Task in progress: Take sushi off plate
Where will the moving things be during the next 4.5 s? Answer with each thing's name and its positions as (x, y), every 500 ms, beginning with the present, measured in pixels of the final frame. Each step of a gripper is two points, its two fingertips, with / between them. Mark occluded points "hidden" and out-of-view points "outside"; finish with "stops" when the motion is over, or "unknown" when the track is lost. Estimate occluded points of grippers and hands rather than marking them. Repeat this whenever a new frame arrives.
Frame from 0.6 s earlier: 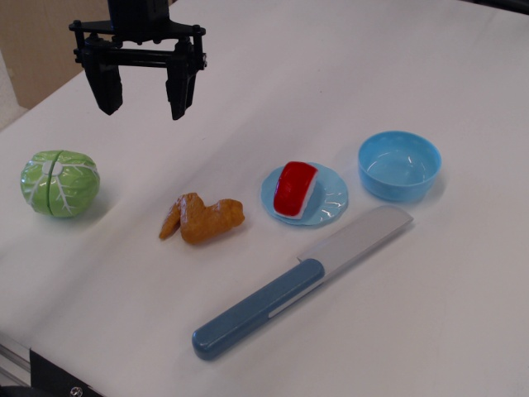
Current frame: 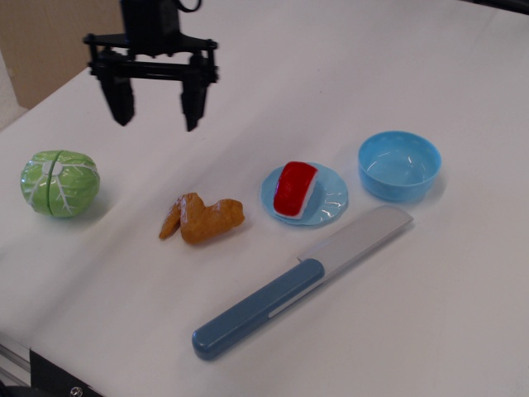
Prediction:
red and white sushi: (295, 190) (295, 190) (295, 190) (295, 190) (290, 178) (284, 163) (278, 148) (230, 117) (197, 123) (185, 139)
black robot gripper: (124, 125)/(190, 130) (166, 138)/(231, 146) (209, 151)/(271, 162) (251, 164)/(312, 179) (258, 162)/(314, 176) (257, 156)/(306, 168) (255, 150)/(299, 160) (209, 124)/(250, 129) (177, 131)/(217, 134) (160, 150)/(204, 152)

